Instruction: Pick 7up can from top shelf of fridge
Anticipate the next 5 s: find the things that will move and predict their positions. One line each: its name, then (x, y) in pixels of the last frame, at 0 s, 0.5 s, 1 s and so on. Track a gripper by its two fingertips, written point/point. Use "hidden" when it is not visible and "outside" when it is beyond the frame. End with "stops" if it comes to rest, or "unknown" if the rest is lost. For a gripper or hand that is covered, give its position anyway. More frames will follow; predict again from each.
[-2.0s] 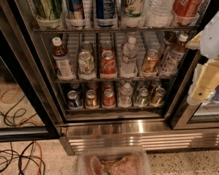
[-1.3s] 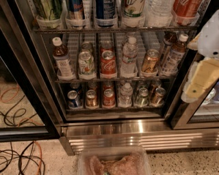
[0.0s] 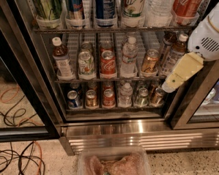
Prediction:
robot gripper with yellow fingers: (166, 89)/(171, 82) (156, 80)/(163, 75) (150, 73)/(157, 69) (148, 70)/(156, 67) (139, 58)/(147, 57) (134, 51)/(143, 50) (127, 43)/(138, 44) (119, 36)/(131, 38) (113, 31)/(126, 33) (112, 29)/(126, 31) (110, 23)/(129, 26)

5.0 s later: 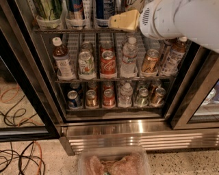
robot gripper with yellow fingers: (110, 23)/(129, 26) (117, 17)/(140, 21) (121, 13)/(145, 18) (121, 10)/(146, 15) (119, 7)/(145, 12) (117, 5)/(144, 9) (118, 4)/(145, 8) (119, 3)/(145, 6) (119, 2)/(145, 5) (122, 3)/(143, 6) (123, 3)/(143, 6)

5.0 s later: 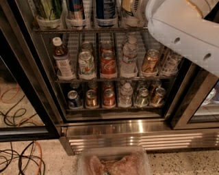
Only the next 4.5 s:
white and green 7up can: (133, 10) (133, 9) (133, 8) (133, 7) (134, 3) (137, 3) (137, 4) (133, 16) (128, 33) (129, 47)
robot gripper with yellow fingers: (123, 3)/(143, 6) (123, 2)/(143, 4) (123, 1)/(144, 3) (124, 0)/(145, 2) (126, 0)/(147, 0) (128, 0)/(150, 0) (128, 0)/(151, 0) (121, 6)/(144, 10) (114, 23)/(139, 28) (114, 36)/(142, 41)

